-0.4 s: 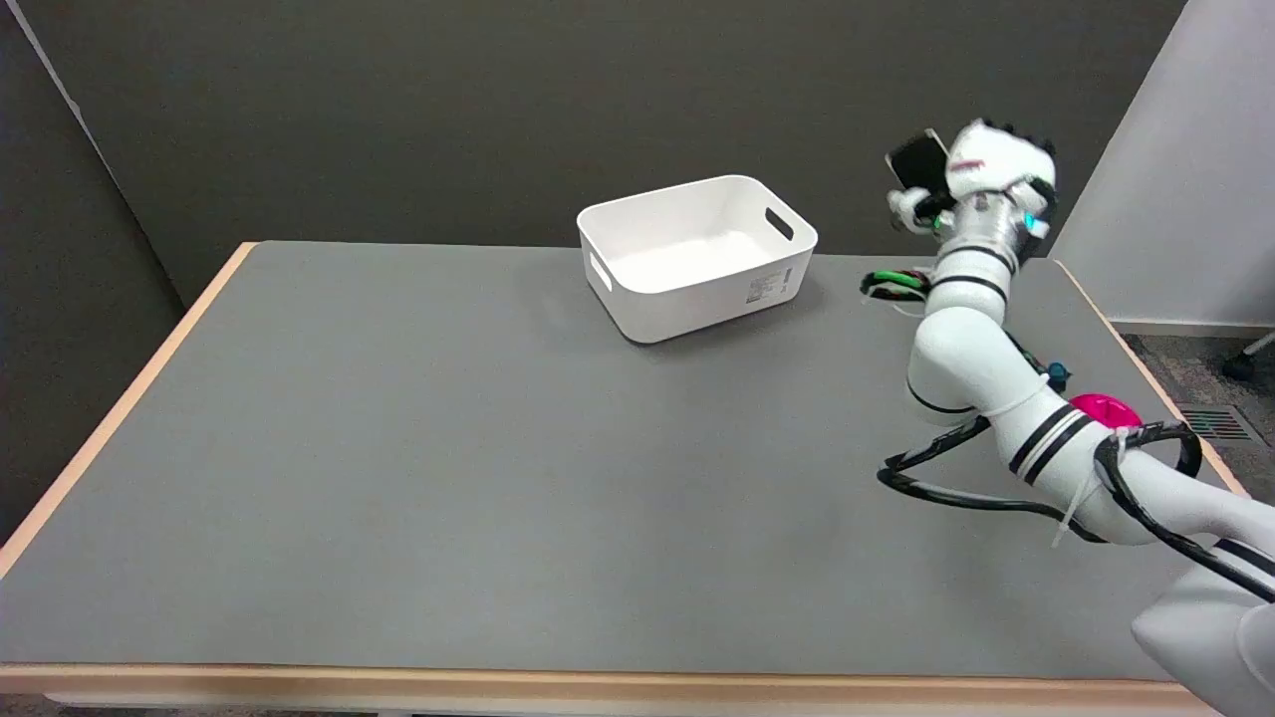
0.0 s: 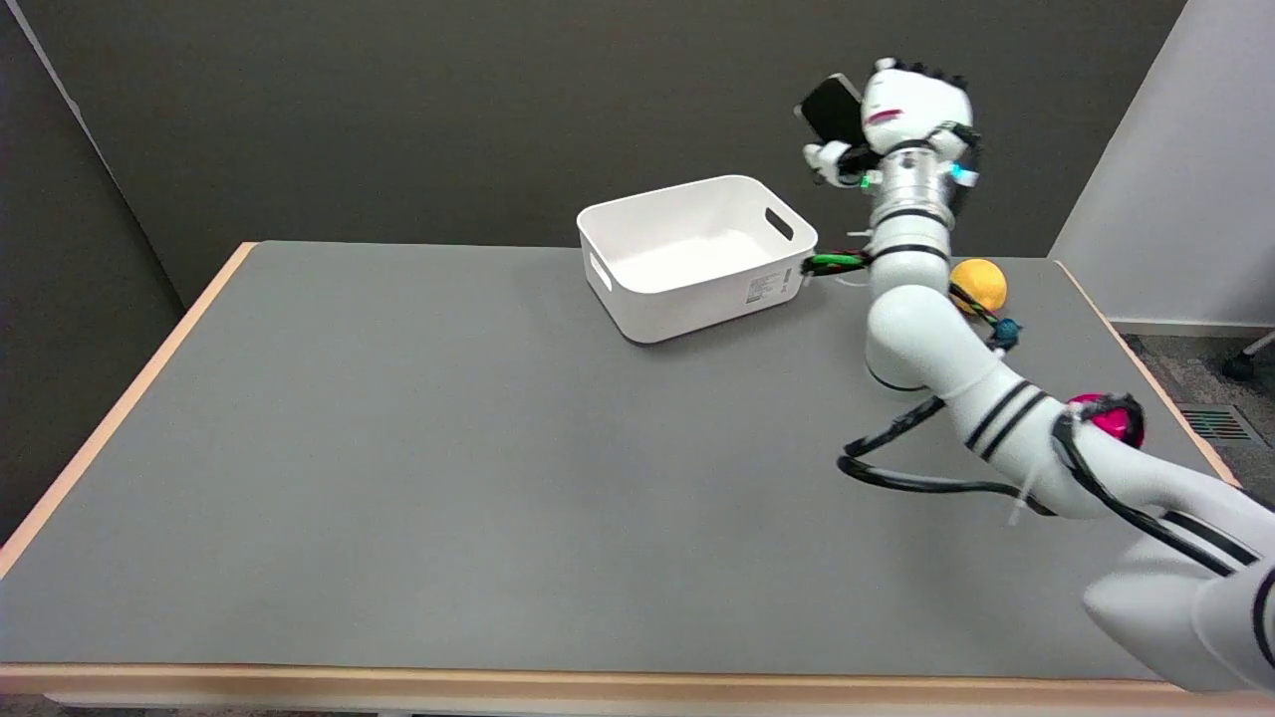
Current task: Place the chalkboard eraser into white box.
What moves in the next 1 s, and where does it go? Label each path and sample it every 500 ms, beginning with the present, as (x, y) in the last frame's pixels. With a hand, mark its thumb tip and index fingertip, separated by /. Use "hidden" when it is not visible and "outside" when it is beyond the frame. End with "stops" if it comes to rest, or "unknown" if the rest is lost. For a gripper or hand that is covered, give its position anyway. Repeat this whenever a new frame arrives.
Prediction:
black chalkboard eraser: (837, 114) (741, 171) (699, 255)
white robot hand: (813, 147)/(875, 68) (729, 199)/(767, 137) (657, 205)/(717, 131)

